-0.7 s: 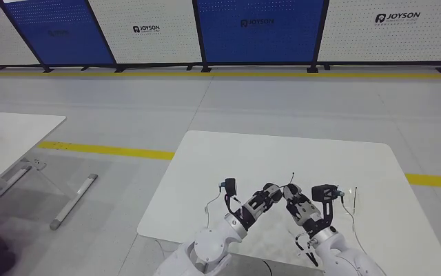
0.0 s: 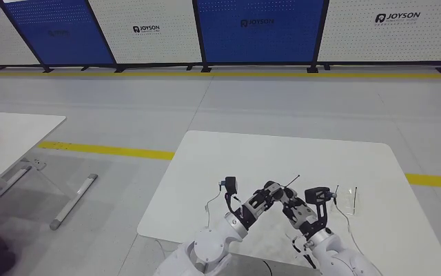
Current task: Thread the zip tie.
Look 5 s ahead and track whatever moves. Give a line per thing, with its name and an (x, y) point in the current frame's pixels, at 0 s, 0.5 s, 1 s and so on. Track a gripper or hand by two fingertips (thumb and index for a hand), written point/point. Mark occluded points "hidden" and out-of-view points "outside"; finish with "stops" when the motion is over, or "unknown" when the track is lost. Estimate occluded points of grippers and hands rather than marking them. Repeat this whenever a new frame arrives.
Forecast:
black zip tie: (287, 184) (289, 185) (289, 185) (287, 184) (285, 184) (285, 187) (285, 188) (285, 190) (281, 188) (259, 177) (245, 172)
robot's left gripper: (280, 182)/(280, 182) (284, 181)/(284, 181) (284, 181)/(284, 181) (281, 180)/(281, 180) (282, 182)/(282, 182) (284, 184)/(284, 184) (285, 185)/(285, 184) (285, 183)/(285, 183) (286, 184)/(286, 184) (260, 172)/(260, 172) (240, 170)/(240, 170)
robot's right gripper: (280, 191)/(280, 191) (279, 194)/(279, 194) (281, 194)/(281, 194) (280, 192)/(298, 190) (282, 189)/(295, 187) (285, 187)/(289, 187) (286, 187)/(286, 187) (283, 189)/(283, 189) (283, 190)/(283, 190) (328, 173)/(342, 182) (384, 179)/(378, 195)

